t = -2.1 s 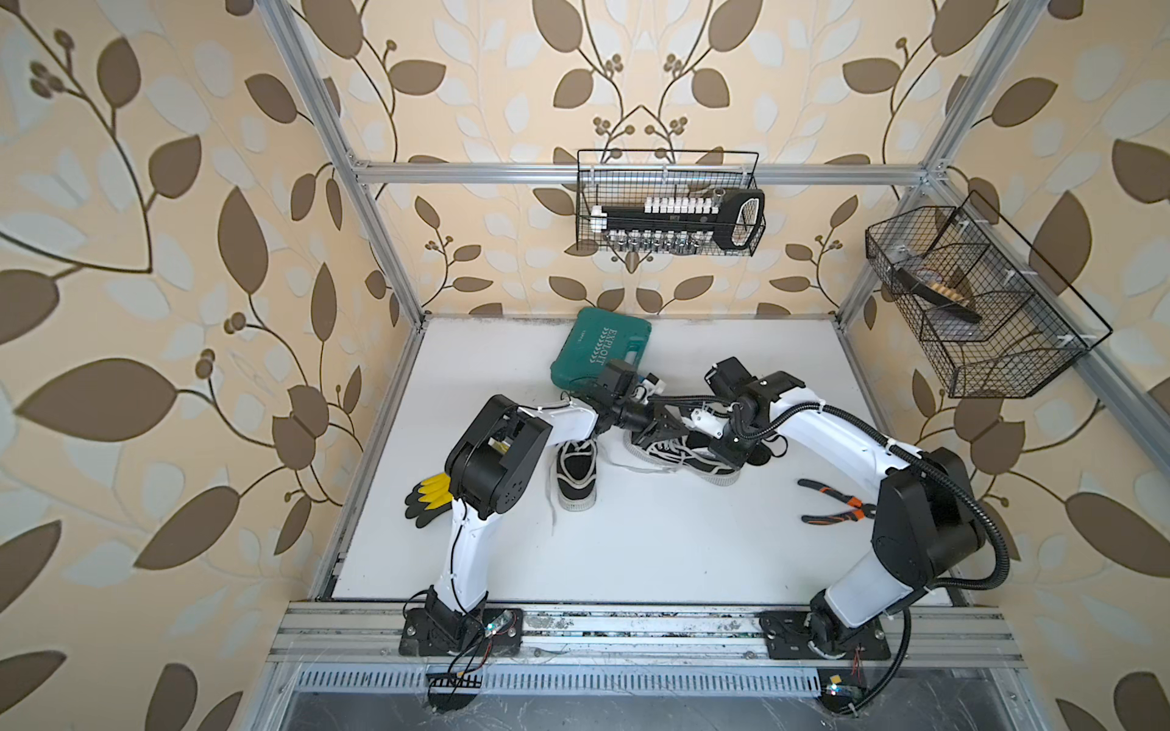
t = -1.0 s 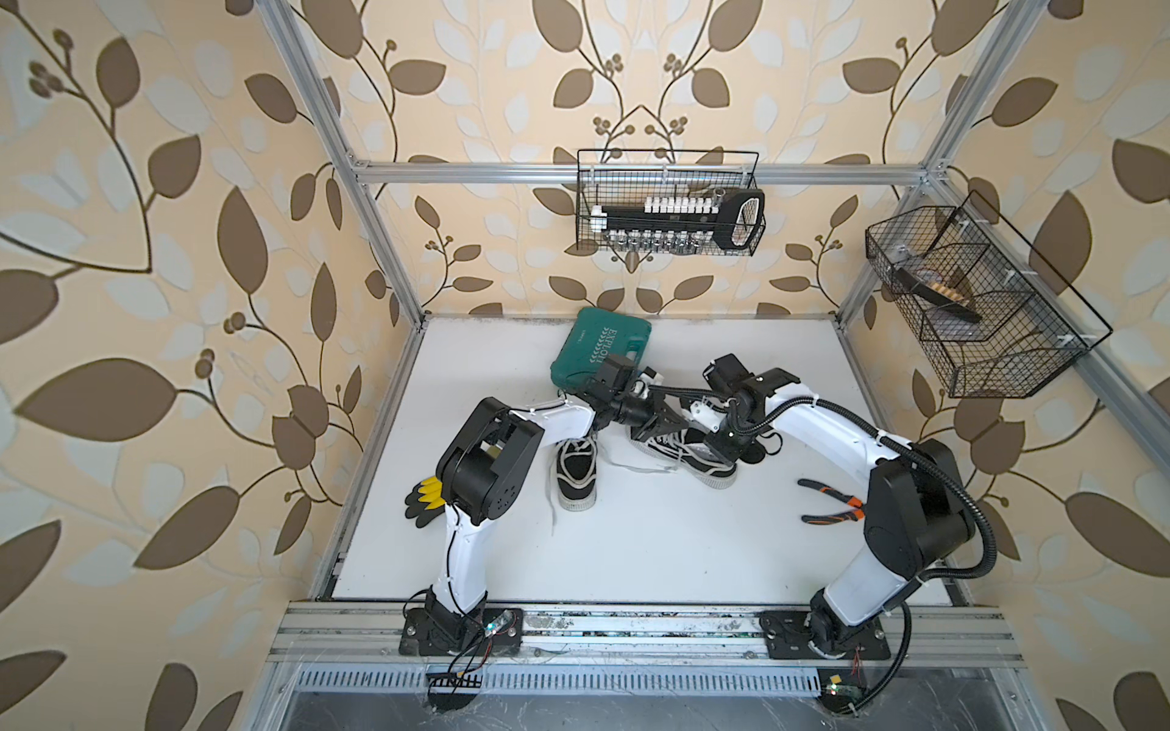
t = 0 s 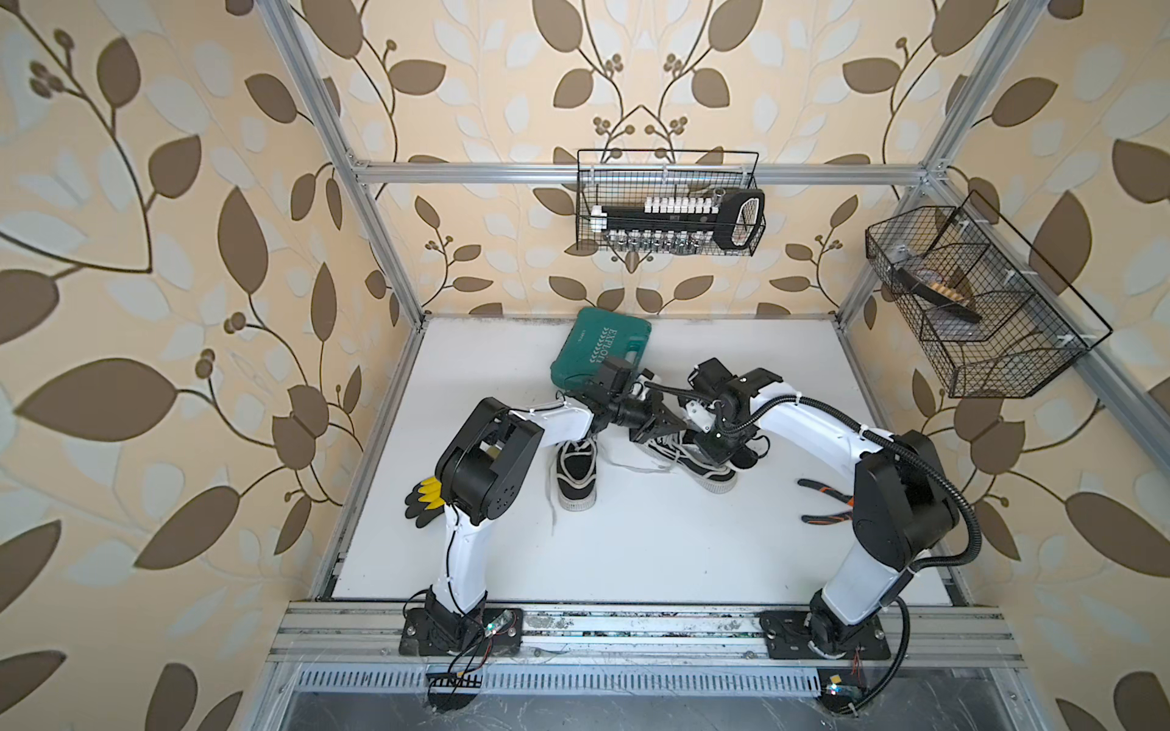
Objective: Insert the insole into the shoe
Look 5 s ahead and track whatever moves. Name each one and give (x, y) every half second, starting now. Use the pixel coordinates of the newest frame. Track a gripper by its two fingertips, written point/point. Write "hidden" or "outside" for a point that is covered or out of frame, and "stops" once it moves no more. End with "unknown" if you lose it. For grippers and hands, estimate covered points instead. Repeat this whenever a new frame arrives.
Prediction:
black insole: (717, 448) (705, 451) (700, 451) (697, 451) (689, 448) (687, 448) (686, 448) (683, 447) (680, 446) (682, 444) (695, 446)
right gripper: (715, 461)/(722, 453) (706, 459)/(714, 452) (722, 464)/(729, 457) (718, 470)/(726, 462) (707, 464)/(715, 457) (699, 459)/(707, 451) (697, 459)/(705, 451) (692, 458)/(700, 450) (685, 454)/(692, 447) (693, 444)/(699, 437) (720, 440)/(724, 432)

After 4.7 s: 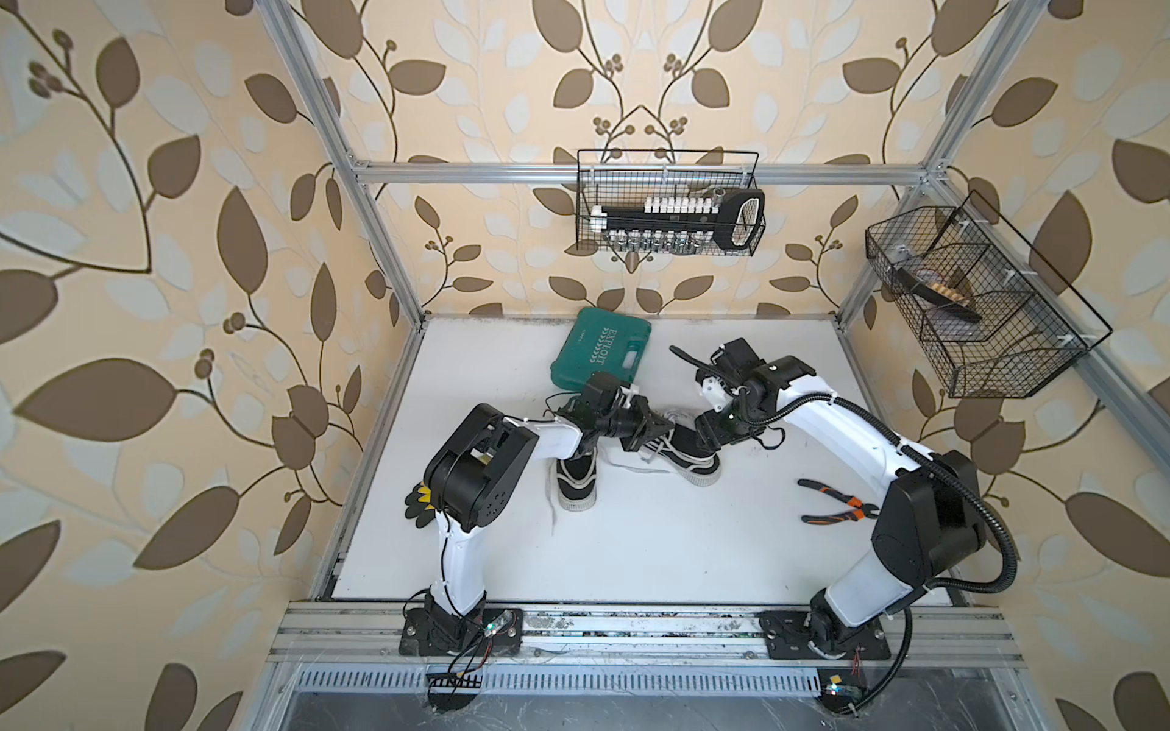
left gripper: (667, 435)/(671, 428) (686, 437)/(689, 429) (684, 435)/(687, 428) (684, 435)/(687, 428) (684, 435)/(687, 428) (688, 438)/(691, 430) (688, 441)/(692, 434) stops
right gripper: (700, 439)/(706, 431) (733, 440)/(737, 433) (731, 440)/(735, 433) (716, 449)/(720, 442) (713, 455)/(717, 447) (714, 451)/(718, 444) (711, 451)/(715, 444) (707, 453)/(710, 446) (700, 451)/(706, 444) (706, 451)/(714, 445) (717, 453)/(724, 448)

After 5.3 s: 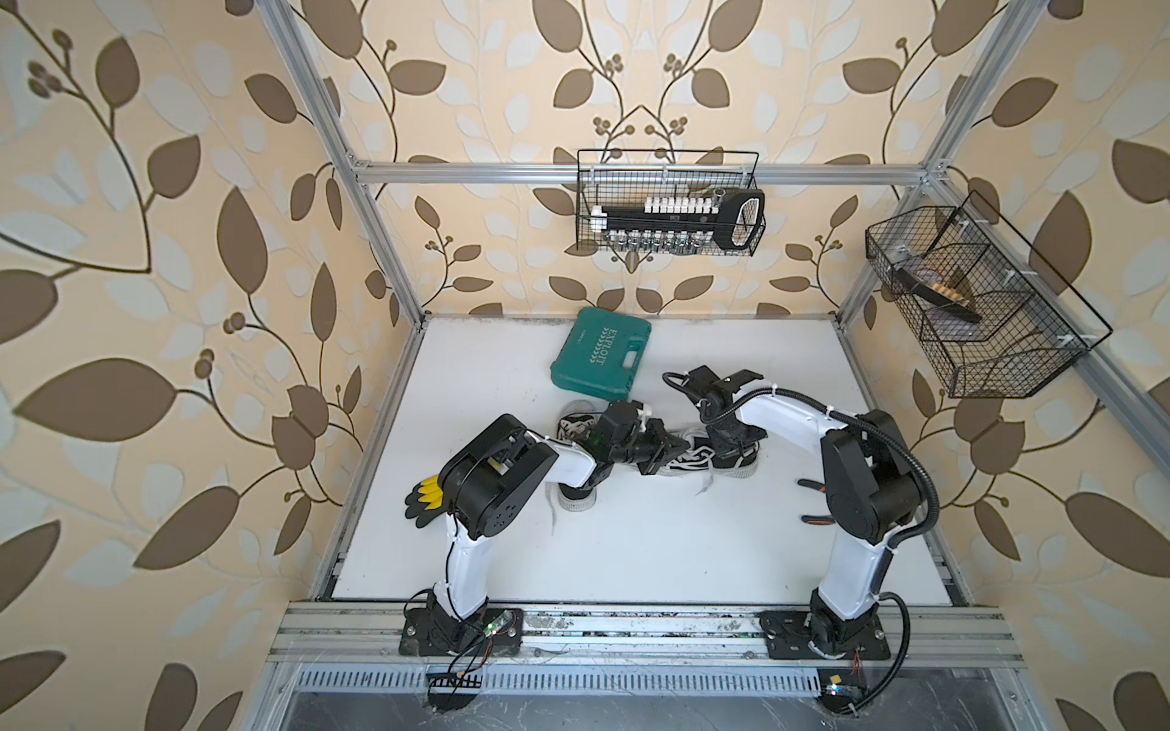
left gripper: (687, 450)/(691, 442) (688, 450)/(692, 443) (691, 453)/(695, 446) (693, 453)/(697, 445) (693, 451)/(697, 444) (695, 447)/(700, 440) (702, 443)/(710, 438) (712, 444)/(723, 438) (696, 413)/(708, 406) (565, 425)/(576, 412) (551, 448)/(562, 433)
right gripper: (720, 453)/(728, 448) (722, 450)/(729, 445) (729, 454)/(737, 448) (725, 454)/(732, 448) (717, 452)/(720, 445) (719, 447)/(723, 440) (739, 443)/(742, 433) (760, 436)/(764, 421) (755, 423)/(754, 407) (723, 436)/(729, 431) (712, 440)/(719, 437)

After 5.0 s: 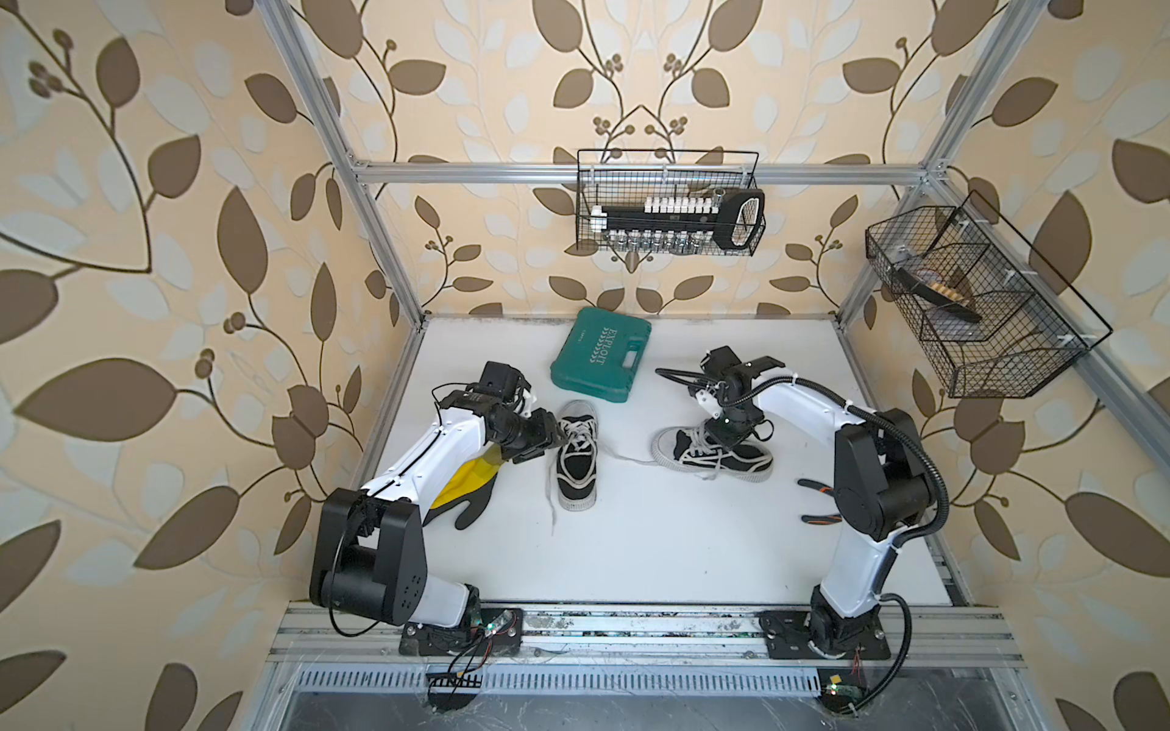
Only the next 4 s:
black and grey sneaker: (713, 451) (691, 464) (658, 462) (634, 455) stops
black insole: (717, 451) (692, 466) (658, 466) (634, 459) stops
left gripper: (550, 450)/(561, 435) (558, 450)/(567, 435) (567, 453)/(576, 439) (574, 454)/(582, 439) (549, 443)/(559, 417) (523, 440)/(532, 409) (458, 427)/(523, 416) (461, 429)/(525, 422) (463, 437)/(526, 431)
right gripper: (711, 440)/(718, 437) (704, 450)/(706, 439) (680, 458)/(680, 444) (655, 453)/(655, 438) (695, 446)/(694, 422) (753, 450)/(760, 422) (771, 432)/(835, 426) (766, 430)/(831, 428) (760, 431)/(824, 428)

